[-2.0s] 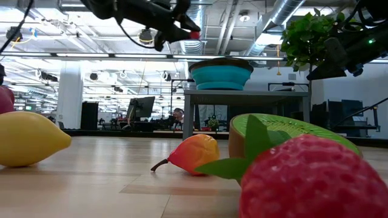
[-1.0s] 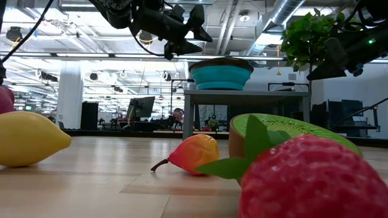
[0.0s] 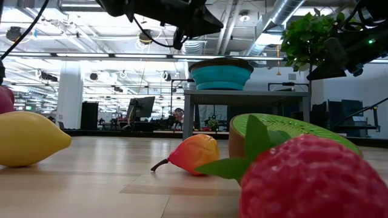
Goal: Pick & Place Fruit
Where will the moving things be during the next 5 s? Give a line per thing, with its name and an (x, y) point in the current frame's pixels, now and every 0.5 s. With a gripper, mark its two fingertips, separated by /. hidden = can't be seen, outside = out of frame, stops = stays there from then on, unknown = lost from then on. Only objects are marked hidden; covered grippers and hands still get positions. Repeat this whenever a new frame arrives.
robot's left gripper: (222, 29)/(224, 26) (215, 5)/(217, 1) outside outside outside outside outside outside outside (121, 36)/(121, 36) (59, 22)/(59, 22)

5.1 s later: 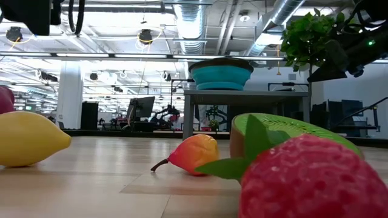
yellow lemon: (25, 139) (25, 139) (25, 139) (25, 139) (25, 139) (28, 140) (43, 139) (57, 139) (78, 138) (102, 138) (132, 138)
robot's left gripper: (48, 33)/(48, 33) (48, 33)/(48, 33) (53, 44)/(46, 26) (59, 53)/(45, 13) (58, 88)/(42, 52) (36, 132)/(20, 107) (44, 140)/(32, 120) (72, 137)/(69, 119) (98, 134)/(100, 119) (142, 124)/(156, 105) (166, 121)/(184, 106)

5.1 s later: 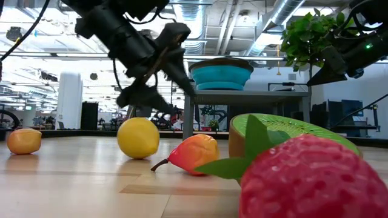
yellow lemon: (138, 138) (165, 137) (180, 136) (195, 136) hidden hidden hidden hidden hidden hidden hidden
robot's left gripper: (175, 116)/(193, 99) (208, 76)/(222, 54) (220, 2)/outside outside outside (227, 41)/(238, 28) (224, 49)/(233, 40) (226, 49)/(230, 45) (220, 58)/(220, 58) stops
robot's right gripper: (308, 85)/(308, 85) (308, 85)/(308, 85) (308, 84)/(308, 84) (308, 84)/(308, 84) (308, 85)/(308, 85) (308, 90)/(308, 90) (316, 89)/(316, 89) (303, 95)/(303, 95) (300, 123)/(300, 123) (303, 134)/(303, 134) (302, 133)/(302, 133)

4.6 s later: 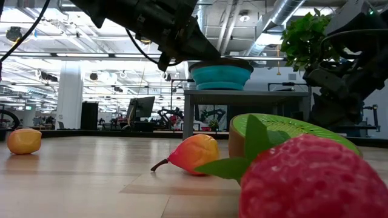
robot's right gripper: (303, 134)/(303, 134) (299, 128)/(299, 128) (292, 98)/(290, 98) (301, 102)/(289, 101) (302, 146)/(284, 139) (293, 147)/(276, 142) (292, 149)/(281, 144) (292, 148)/(282, 145) (294, 148)/(283, 146) (285, 136)/(275, 135) (240, 58)/(238, 61)

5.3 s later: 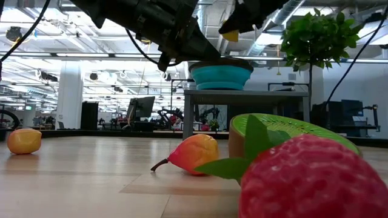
robot's left gripper: (220, 58)/(220, 58) (220, 58)/(220, 58) (220, 58)/(220, 58) (220, 58)/(220, 58) (221, 54)/(222, 54) (226, 34)/(227, 34) (228, 12)/(228, 11) (228, 19)/(229, 17) (231, 16)/outside (215, 32)/outside (213, 114)/(194, 99)
robot's right gripper: (222, 35)/(225, 38) (220, 61)/(226, 61) (222, 41)/(231, 44) (261, 27)/(262, 31) (304, 33)/(303, 35) (317, 28)/(317, 28) (331, 18)/(331, 18) (346, 11)/(346, 11) stops

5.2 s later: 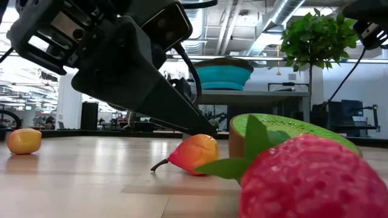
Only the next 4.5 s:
red-orange pear: (194, 154) (194, 154) (194, 154) (194, 154) (194, 154) (197, 149) (219, 125) (247, 69) hidden (203, 17)
robot's left gripper: (214, 134)/(194, 120) (215, 145)/(195, 134) (212, 160)/(192, 154) (213, 159)/(194, 153) (213, 158)/(198, 153) (211, 155)/(204, 152) (230, 130)/(226, 121) (258, 54)/(259, 38) outside (208, 20)/(211, 14)
robot's right gripper: (346, 14)/(346, 14) (346, 14)/(346, 14) (346, 14)/(346, 14) (346, 14)/(346, 14) (346, 14)/(346, 14) (346, 14)/(346, 14) (346, 14)/(346, 14) (346, 22)/(346, 22) (346, 27)/(346, 27) (343, 32)/(343, 32)

